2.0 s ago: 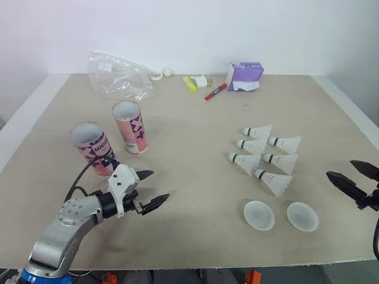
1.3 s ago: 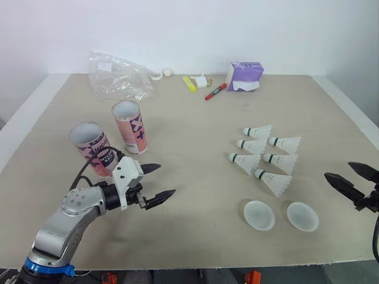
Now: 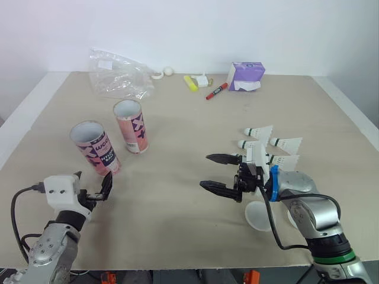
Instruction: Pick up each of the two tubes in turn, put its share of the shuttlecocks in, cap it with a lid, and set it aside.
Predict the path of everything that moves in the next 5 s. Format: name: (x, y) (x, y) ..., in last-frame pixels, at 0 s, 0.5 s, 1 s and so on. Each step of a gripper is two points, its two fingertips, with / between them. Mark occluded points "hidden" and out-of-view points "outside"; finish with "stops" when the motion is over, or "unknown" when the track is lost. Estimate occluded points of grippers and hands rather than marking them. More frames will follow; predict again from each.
pink shuttlecock tube: (96, 150) (99, 148) (101, 147) (104, 146) (106, 145) (108, 144) (108, 143) (108, 143) (107, 144) (148, 157) (164, 164)
left gripper: (81, 172)/(111, 171) (89, 164)/(118, 166) (97, 157)/(126, 161) (100, 153)/(129, 159) (103, 151)/(131, 158) (105, 150)/(133, 157) (106, 150)/(132, 156) (106, 150)/(131, 156) (105, 150)/(129, 158) (144, 164)/(158, 182) (158, 168)/(166, 186)
right gripper: (205, 157)/(200, 183) (206, 157)/(199, 184) (206, 158)/(198, 184) (206, 158)/(199, 185) (207, 158)/(199, 185) (207, 159)/(200, 185) (207, 159)/(200, 185) (207, 158)/(198, 185) (206, 158)/(198, 186) (213, 165)/(207, 198) (242, 168)/(230, 194)

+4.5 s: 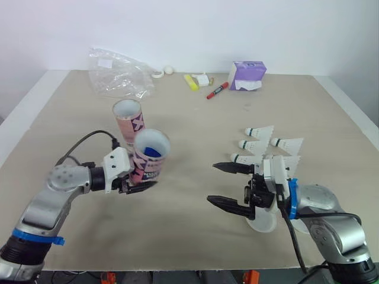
pink shuttlecock tube: (148, 157) (164, 164) (181, 170) (197, 176) (198, 175) (198, 175) (198, 175) (199, 173) (200, 172) stops
white shuttlecock: hidden hidden hidden (287, 186) (287, 187) (288, 188) (288, 188) (295, 173) (264, 168) (223, 166) (208, 168)
white shuttlecock: (248, 163) (251, 164) (254, 165) (258, 167) (258, 167) (259, 167) stops
white shuttlecock: (284, 163) (288, 165) (291, 168) (295, 170) (296, 170) (296, 170) (296, 170) (297, 170) hidden hidden (299, 171)
round white plastic lid: (261, 217) (264, 219) (266, 220) (269, 222) (270, 222) (271, 222) stops
left gripper: (144, 164)/(158, 182) (158, 168)/(166, 186) (171, 171)/(174, 190) (185, 175)/(183, 195) (185, 175)/(184, 195) (186, 175)/(184, 195) (186, 175)/(185, 195) (187, 174)/(186, 194) stops
right gripper: (213, 165)/(207, 198) (242, 168)/(230, 194) (272, 171)/(252, 191) (302, 174)/(275, 188) (301, 183)/(275, 191) (297, 191)/(275, 192) (285, 188)/(277, 187) (291, 177)/(287, 179) (263, 168)/(260, 176) (226, 159)/(224, 175) (272, 151)/(253, 167)

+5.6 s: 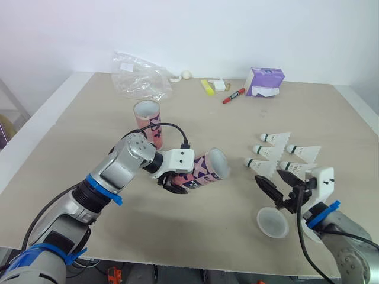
white shuttlecock: (262, 167) (259, 167) (251, 162) (236, 149) (233, 149) (234, 146) (235, 152) (222, 159) (215, 164) (211, 165) (210, 166)
right gripper: (277, 170)/(255, 176) (263, 167)/(252, 170) (248, 163)/(245, 165) (233, 157)/(229, 162) (225, 154)/(222, 159) (228, 153)/(225, 158) (231, 159)/(227, 164) (227, 158)/(225, 171) (261, 160)/(251, 174) (320, 166)/(296, 174) (320, 172)/(296, 180)

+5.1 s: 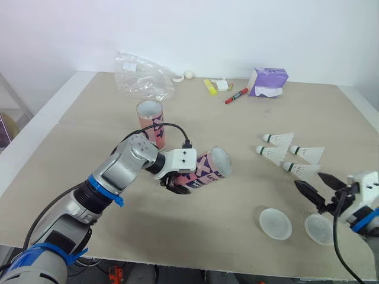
pink shuttlecock tube: (204, 169) (204, 169) (204, 169) (206, 169) (207, 169) (207, 169) (208, 169) (210, 169) (206, 167) (207, 167) (214, 164)
white shuttlecock: (303, 172) (303, 172) (301, 171) (260, 151) (234, 150) (218, 163) (215, 166) (217, 167) hidden (211, 166) (218, 160)
round white plastic lid: (276, 225) (276, 225) (276, 225) (279, 226) (280, 227) (280, 227) (280, 227) (280, 227) (277, 223) (280, 225) (284, 230)
left gripper: (192, 173)/(191, 193) (192, 173)/(191, 193) (192, 173)/(192, 194) (194, 173)/(194, 194) (195, 173)/(194, 193) (195, 173)/(194, 193) (196, 173)/(195, 193) (197, 172)/(196, 192) (194, 170)/(193, 190) (195, 170)/(195, 190) (205, 171)/(210, 191)
right gripper: (317, 173)/(294, 181) (302, 169)/(287, 172) (298, 172)/(294, 173) (259, 158)/(255, 161) (244, 147)/(239, 163) (244, 137)/(238, 173) (248, 132)/(244, 151) (217, 161)/(218, 166) (205, 162)/(205, 166) (216, 146)/(215, 150) (262, 164)/(261, 167)

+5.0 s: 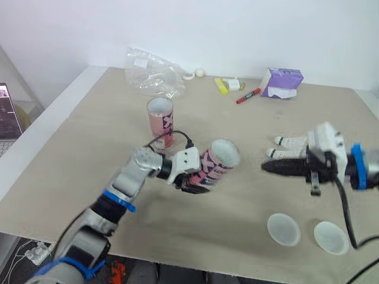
pink shuttlecock tube: (214, 164) (227, 170) (229, 174) stops
white shuttlecock: (218, 160) (229, 164) (232, 169) (231, 169) (230, 169) (230, 169) (230, 168) hidden hidden hidden hidden
round white plastic lid: (284, 230) (281, 228) (281, 228) (281, 228) (280, 228) (276, 218) (265, 198) (248, 177) (235, 160) stops
left gripper: (205, 171)/(210, 191) (221, 177)/(231, 196) (223, 181)/(234, 200) (223, 181)/(234, 200) (223, 182)/(233, 201) (222, 181)/(233, 200) stops
right gripper: (262, 164)/(261, 167) (281, 203)/(280, 207) (284, 209)/(284, 215) (278, 203)/(276, 220) (277, 201)/(275, 223) (275, 196)/(273, 210) (262, 180)/(261, 185) (244, 160)/(243, 165) (230, 143)/(229, 148) stops

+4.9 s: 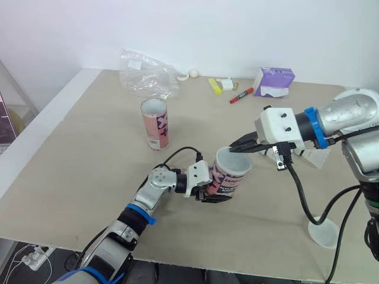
right gripper: (229, 146)/(229, 151) (229, 144)/(229, 149) (229, 143)/(229, 147) (228, 143)/(230, 150) (229, 138)/(232, 150) (233, 128)/(235, 144) (228, 156)/(228, 161) (225, 155)/(226, 159) (224, 157)/(224, 162) (251, 143)/(251, 146) (257, 180)/(255, 189)

